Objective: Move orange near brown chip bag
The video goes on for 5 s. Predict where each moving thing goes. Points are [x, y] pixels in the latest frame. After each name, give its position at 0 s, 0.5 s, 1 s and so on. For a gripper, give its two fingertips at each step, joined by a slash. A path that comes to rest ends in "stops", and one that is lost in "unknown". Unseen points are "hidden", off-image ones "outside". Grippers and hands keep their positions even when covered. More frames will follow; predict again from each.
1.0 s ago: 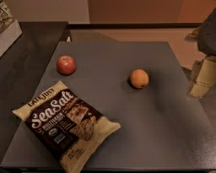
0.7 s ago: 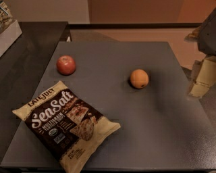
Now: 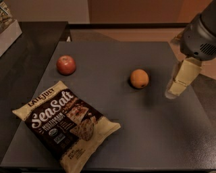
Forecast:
orange: [139, 79] [139, 79] [139, 79] [139, 79] [139, 79] [139, 78] [137, 75] [131, 74] [117, 76] [110, 82] [106, 86]
robot gripper: [170, 96]/[171, 42] [153, 95]/[157, 47] [143, 93]/[148, 53] [140, 91]/[145, 55] [137, 92]/[141, 60] [135, 91]/[138, 64] [133, 87]/[135, 65] [128, 85]/[129, 66] [114, 88]/[115, 67] [108, 93]/[108, 72] [104, 97]/[104, 76]

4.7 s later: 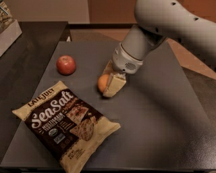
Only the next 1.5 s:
orange: [107, 84] [105, 86] [103, 89] [102, 91]
robot gripper: [106, 95]/[105, 74] [104, 98]/[103, 77] [102, 101]/[101, 80] [101, 103]/[100, 81]

